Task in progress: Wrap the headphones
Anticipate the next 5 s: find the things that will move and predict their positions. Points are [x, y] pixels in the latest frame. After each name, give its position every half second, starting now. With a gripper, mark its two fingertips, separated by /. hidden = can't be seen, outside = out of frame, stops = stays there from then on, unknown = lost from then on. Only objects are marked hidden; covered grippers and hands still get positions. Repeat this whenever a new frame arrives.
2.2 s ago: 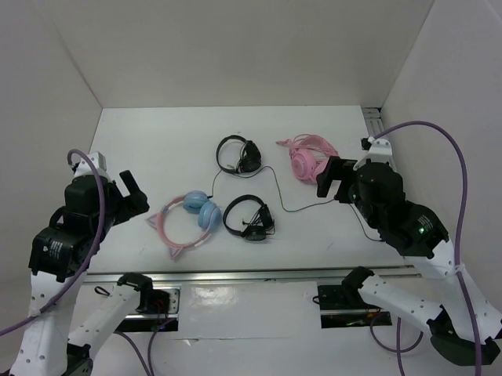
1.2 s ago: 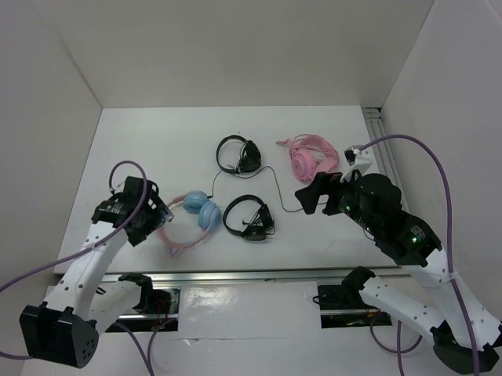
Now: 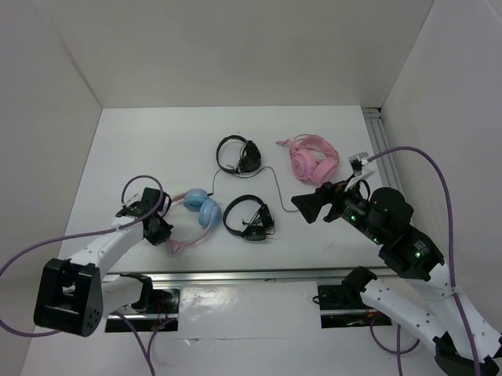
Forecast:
pink and blue cat-ear headphones: [187, 219] [190, 189] [189, 171] [189, 168] [205, 182] [239, 211] [246, 219] [241, 206] [235, 163] [226, 107] [228, 128]
thin black headphone cable: [292, 201] [289, 211] [282, 210] [280, 207] [287, 202] [295, 207] [291, 216] [286, 208] [271, 190] [252, 167] [244, 170]
robot's left gripper: [166, 237]/[166, 237] [160, 201]/[160, 201] [154, 174]/[154, 174] [156, 175]/[156, 175] [154, 176]/[154, 176] [233, 214]/[233, 214] [227, 200]/[227, 200] [212, 185]/[212, 185] [212, 162]/[212, 162] [189, 117]/[189, 117] [191, 124]/[191, 124]
robot's right gripper: [292, 197]/[315, 189] [279, 205]/[298, 190] [255, 189]/[273, 175] [260, 166]/[264, 164] [287, 157]/[287, 157] [271, 162]/[271, 162] [260, 177]/[260, 177] [248, 180]/[248, 180] [233, 181]/[233, 180] [230, 200]/[230, 200] [223, 215]/[223, 215]

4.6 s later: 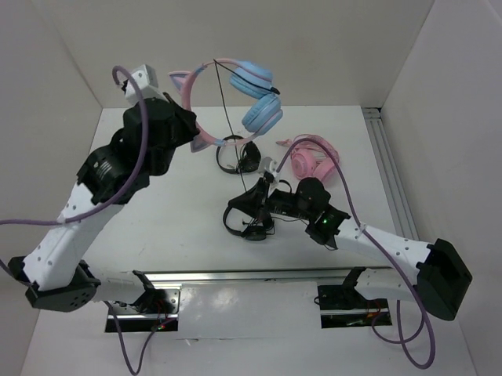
pink and blue cat-ear headphones: [228, 103] [228, 134] [225, 179] [227, 212] [229, 218] [228, 216] [218, 186] [223, 140] [218, 111] [213, 127] [206, 185]
thin black headphone cable: [251, 163] [242, 171] [236, 195] [235, 214] [243, 214] [248, 209] [235, 184] [233, 146] [225, 125] [220, 142] [212, 189]
robot's left gripper: [191, 113]/[191, 113] [192, 131]/[192, 131] [193, 180]/[193, 180] [198, 200]/[198, 200] [206, 212]/[206, 212] [200, 201]/[200, 201] [187, 182]/[187, 182] [188, 134]/[188, 134] [173, 112]/[173, 112] [175, 125]/[175, 125] [174, 182]/[174, 182]
robot's right gripper: [228, 202]/[228, 202] [224, 213]/[224, 213] [233, 209]/[233, 209] [248, 199]/[249, 198] [267, 167]/[267, 167] [258, 163]/[258, 163] [235, 173]/[235, 173] [217, 194]/[217, 194] [216, 219]/[216, 219] [209, 234]/[209, 234] [217, 222]/[217, 222]

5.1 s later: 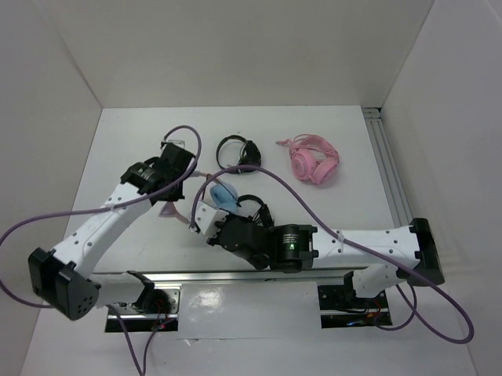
pink and blue cat-ear headphones: [203, 201] [218, 222] [217, 221] [213, 216] [215, 210] [222, 199] [227, 203] [222, 219] [215, 201] [196, 179] [181, 164]
thin black headphone cable: [209, 201] [218, 225] [217, 224] [217, 218] [221, 211] [230, 199] [236, 204] [226, 215] [223, 197] [201, 174] [182, 160]
robot's left gripper: [171, 193]/[171, 193] [199, 217]/[199, 217] [190, 209]/[190, 209] [185, 205]/[185, 205] [188, 199]/[188, 199] [192, 189]/[192, 189] [200, 190]/[200, 190] [198, 200]/[198, 200] [188, 186]/[188, 186] [165, 176]/[165, 176] [143, 174]/[143, 174]
robot's right gripper: [221, 215]/[221, 215] [241, 185]/[241, 185] [239, 172]/[239, 171] [238, 169]/[238, 168] [239, 170]/[239, 169] [249, 167]/[249, 166] [249, 168]/[249, 167] [261, 162]/[266, 153] [271, 155]/[280, 144] [286, 128]/[315, 121] [274, 157]/[302, 148]

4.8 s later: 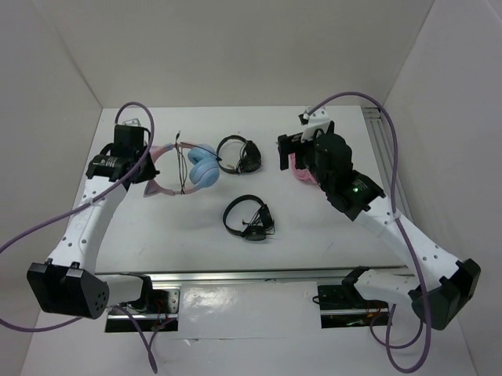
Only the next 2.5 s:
pink and blue cat-ear headphones: [183, 168] [177, 159] [173, 152] stops
thin black headphone cable: [185, 162] [178, 156] [172, 151] stops
robot's left gripper: [150, 173]/[150, 173] [140, 168]/[140, 168] [148, 168]/[148, 168] [144, 170]/[154, 161] [134, 159]/[150, 141] [133, 163]/[157, 153]
robot's right gripper: [280, 147]/[309, 138] [261, 178]/[285, 166] [261, 183]/[284, 171] [264, 184]/[286, 171] [287, 170]/[315, 164] [336, 165]/[370, 164]

